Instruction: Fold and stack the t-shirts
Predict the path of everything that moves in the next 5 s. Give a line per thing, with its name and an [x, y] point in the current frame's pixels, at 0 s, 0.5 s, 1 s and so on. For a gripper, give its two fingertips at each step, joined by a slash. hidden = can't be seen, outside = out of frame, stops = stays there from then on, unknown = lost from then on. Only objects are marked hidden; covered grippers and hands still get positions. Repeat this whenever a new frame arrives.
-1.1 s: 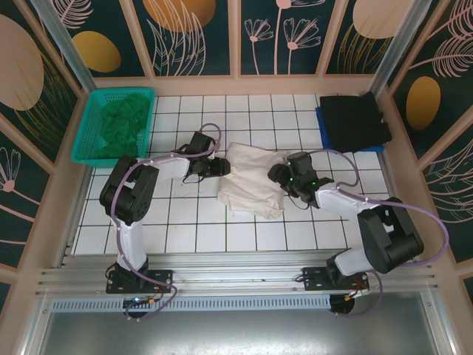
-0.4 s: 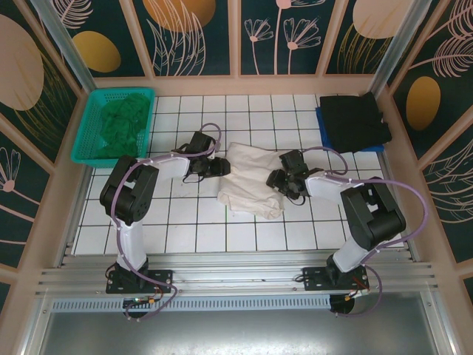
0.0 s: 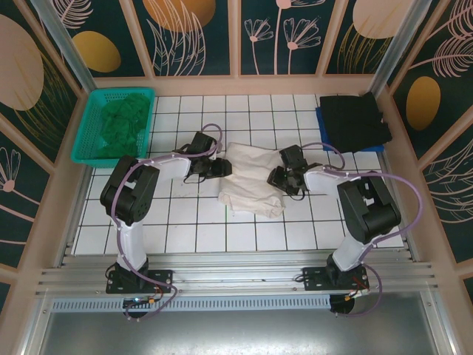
white folded t-shirt: [253, 180] [250, 172] [273, 156] [278, 157] [278, 157] [277, 156] [294, 145] [327, 123] [342, 120] [352, 121] [356, 122]
robot's left gripper: [224, 168]/[232, 167] [225, 167]/[233, 165] [212, 154]/[222, 151] [210, 153]/[221, 151] [211, 153]/[221, 151] [211, 153]/[221, 151] [211, 151]/[221, 150] [208, 150]/[219, 149] [209, 149]/[219, 147] [209, 146]/[219, 145] [209, 145]/[220, 143]
robot's right gripper: [270, 175]/[278, 180] [268, 162]/[268, 162] [290, 140]/[291, 140] [295, 149]/[298, 150] [295, 145]/[310, 149] [292, 146]/[297, 147] [309, 131]/[309, 131] [337, 91]/[338, 92] [360, 101]/[361, 101] [384, 105]/[384, 105] [385, 106]/[397, 111]

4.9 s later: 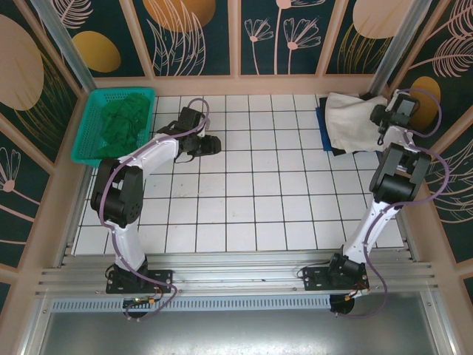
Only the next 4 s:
robot's left gripper: [209, 145]/[220, 143] [209, 143]/[221, 142] [210, 143]/[221, 142] [208, 144]/[220, 143] [204, 140]/[218, 138] [188, 134]/[212, 131] [140, 163]/[168, 158] [124, 166]/[150, 158] [124, 163]/[150, 157]
robot's right gripper: [383, 105]/[393, 110] [385, 97]/[398, 106] [349, 79]/[360, 87] [351, 90]/[360, 104] [346, 85]/[358, 102] [346, 95]/[365, 109] [333, 156]/[357, 165] [328, 155]/[352, 162] [325, 156]/[350, 163]

